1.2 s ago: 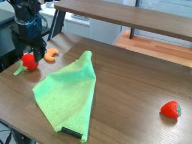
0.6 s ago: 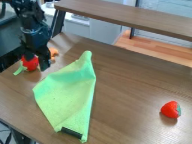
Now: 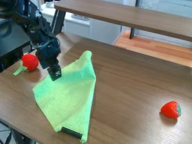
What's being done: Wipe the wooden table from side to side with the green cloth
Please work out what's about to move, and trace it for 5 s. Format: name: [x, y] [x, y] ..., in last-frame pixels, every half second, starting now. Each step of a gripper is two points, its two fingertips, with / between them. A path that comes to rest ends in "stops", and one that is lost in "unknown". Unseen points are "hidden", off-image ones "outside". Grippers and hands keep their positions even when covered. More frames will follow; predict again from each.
green cloth: [69, 97] [69, 97] [69, 97] [69, 97] [76, 96] [94, 94] [120, 91] [130, 90] [117, 92] [98, 93] [85, 92]
black robot gripper: [44, 68]/[54, 80] [53, 75]/[62, 87] [58, 81]/[67, 92] [62, 86]/[71, 97] [71, 87]/[80, 99] [87, 86]/[98, 96] [111, 82]/[124, 92] [121, 81]/[134, 90] [108, 84]/[120, 93] [89, 86]/[100, 94] [77, 85]/[87, 94]

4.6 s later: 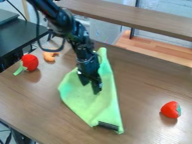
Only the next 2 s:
green cloth: [94, 93] [83, 92] [72, 91] [79, 89] [109, 89]
black robot gripper: [85, 85]/[95, 94] [75, 85]/[85, 94] [65, 84]/[74, 94] [71, 82]/[82, 92] [100, 81]/[112, 91]

